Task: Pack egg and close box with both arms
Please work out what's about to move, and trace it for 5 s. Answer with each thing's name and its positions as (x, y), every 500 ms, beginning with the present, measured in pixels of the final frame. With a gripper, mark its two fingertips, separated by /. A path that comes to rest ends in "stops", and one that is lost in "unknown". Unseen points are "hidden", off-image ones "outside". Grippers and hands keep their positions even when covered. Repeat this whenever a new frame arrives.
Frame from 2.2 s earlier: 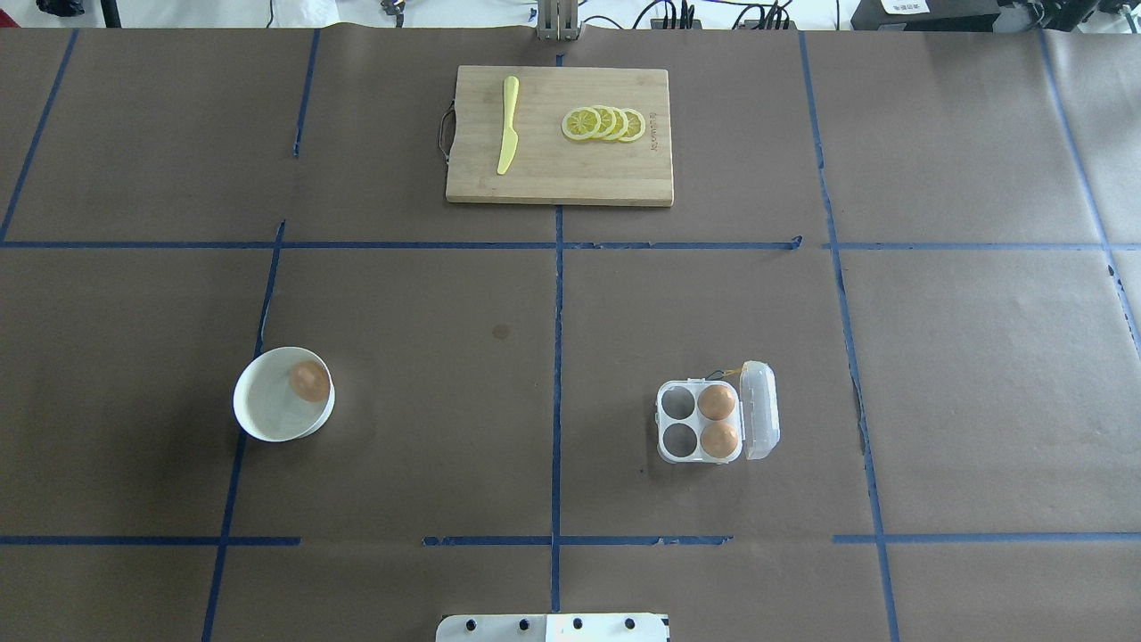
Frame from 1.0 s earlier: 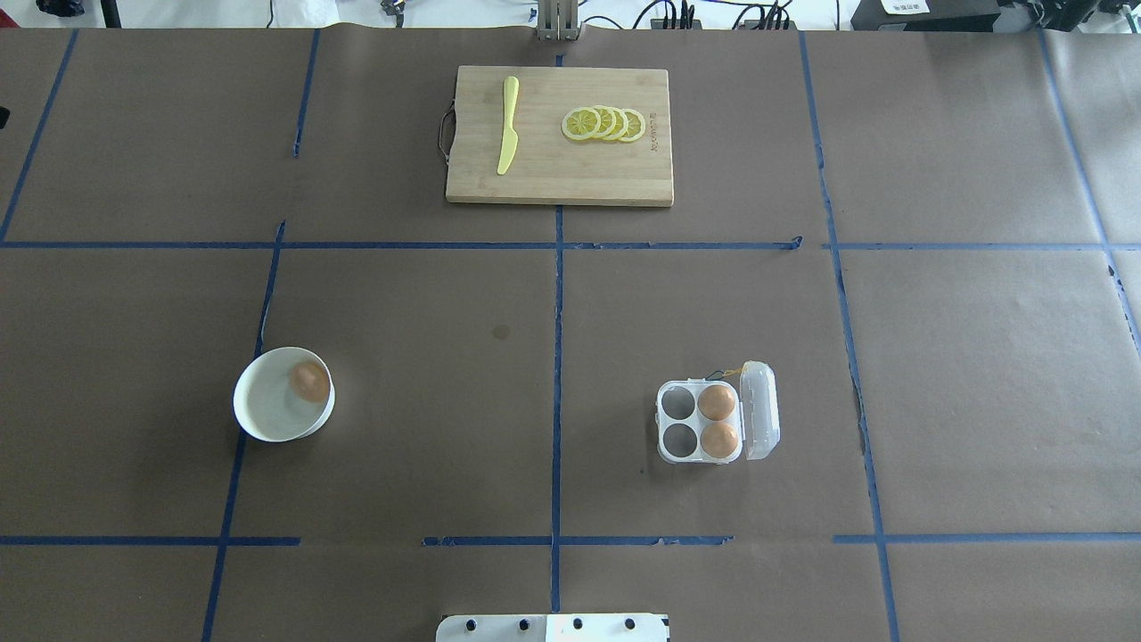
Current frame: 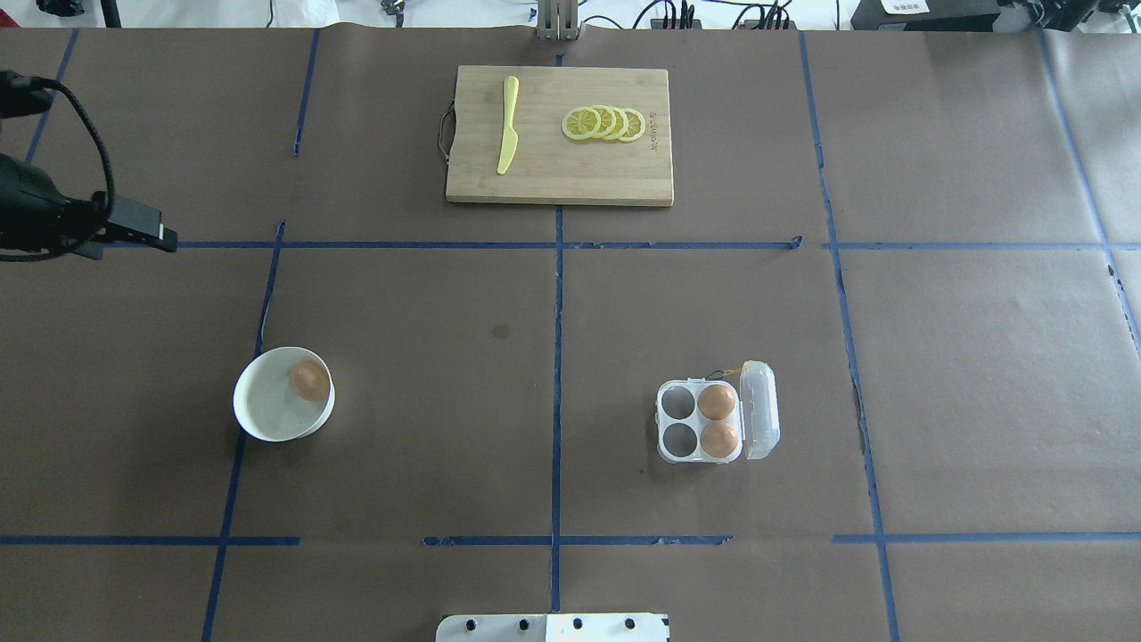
robot's left gripper: (104, 249)/(173, 244) (191, 342)/(259, 330) (242, 369)/(303, 359) (252, 372)/(312, 363) (251, 376)/(310, 367) (262, 379)/(321, 370) (264, 383)/(322, 375) (266, 388)/(324, 380) (273, 389)/(326, 382) stops

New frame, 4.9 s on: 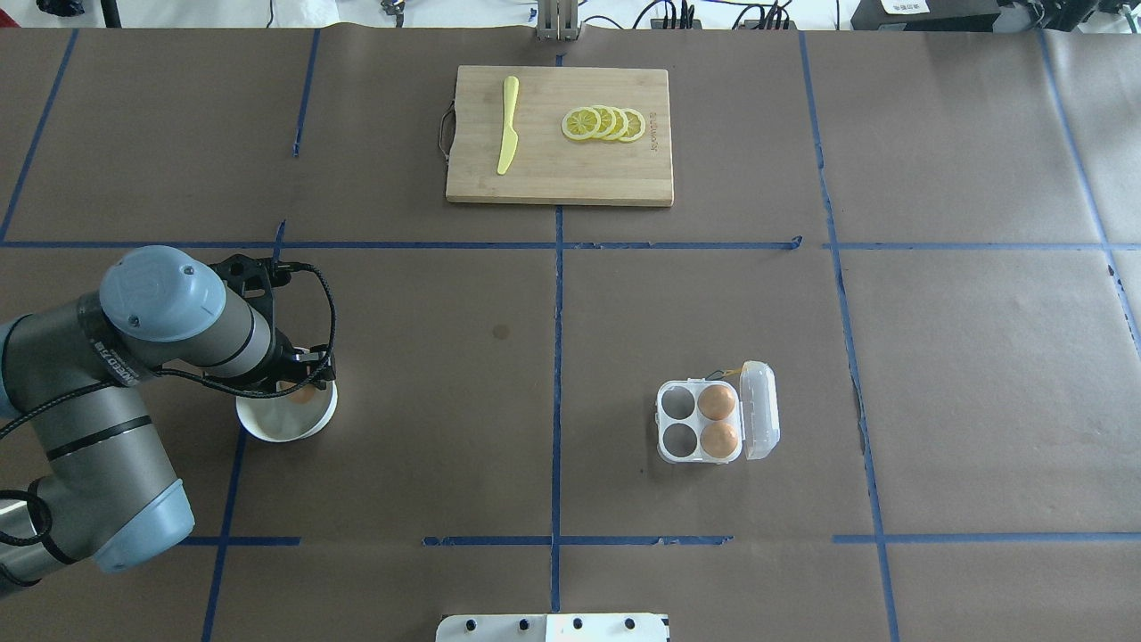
brown egg: (305, 385) (298, 382) (281, 384) (307, 367) (435, 318) (576, 340) (650, 357) (675, 372) (682, 385) (686, 394) (683, 394)
robot's left gripper: (276, 389)/(322, 383) (280, 386)/(315, 382) (262, 387)/(299, 381) (276, 378)/(313, 372) (420, 308)/(455, 304) (561, 342)/(592, 345) (642, 362)/(671, 372) (672, 369)/(702, 380) (670, 386)/(700, 397) (665, 382)/(710, 397) (643, 340)/(705, 358)

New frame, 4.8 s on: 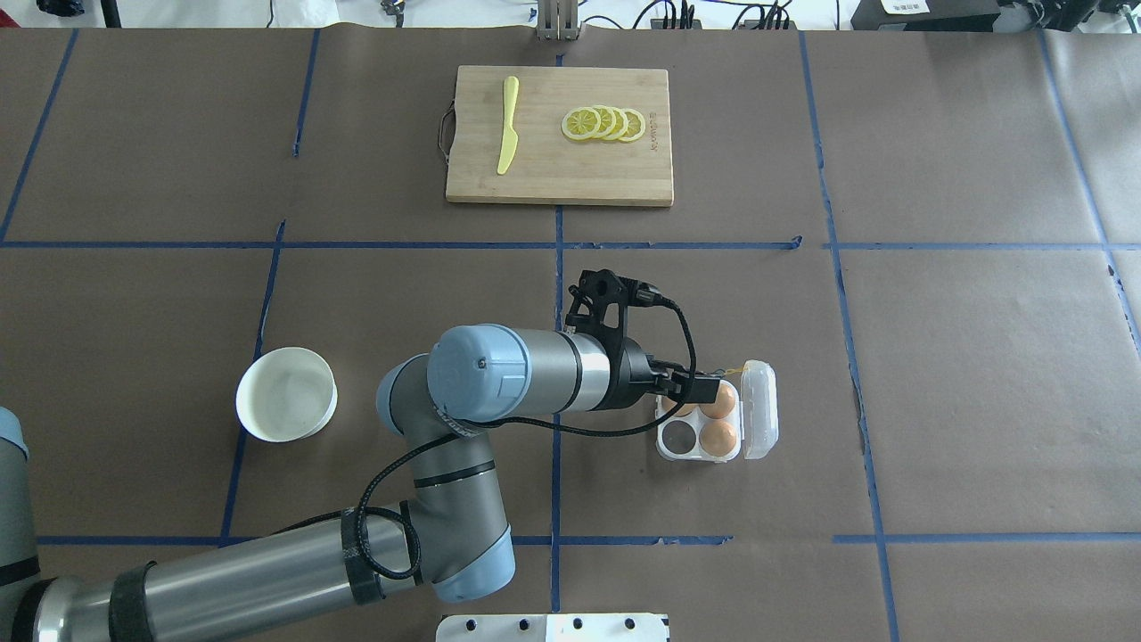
robot's left gripper: (654, 362)/(714, 382) (610, 321)/(674, 337) (521, 268)/(591, 283) (406, 163)/(481, 181) (295, 101)/(370, 128) (254, 94)/(327, 125) (232, 111)/(303, 146) (148, 113)/(214, 154) outside/(25, 131) outside outside
robot's right gripper: outside outside (1064, 230)/(1124, 237) (957, 306)/(993, 314) (865, 391)/(865, 391) (745, 411)/(745, 411) (613, 387)/(613, 387) (572, 354)/(595, 356) (672, 256)/(744, 261) (911, 203)/(986, 190) outside

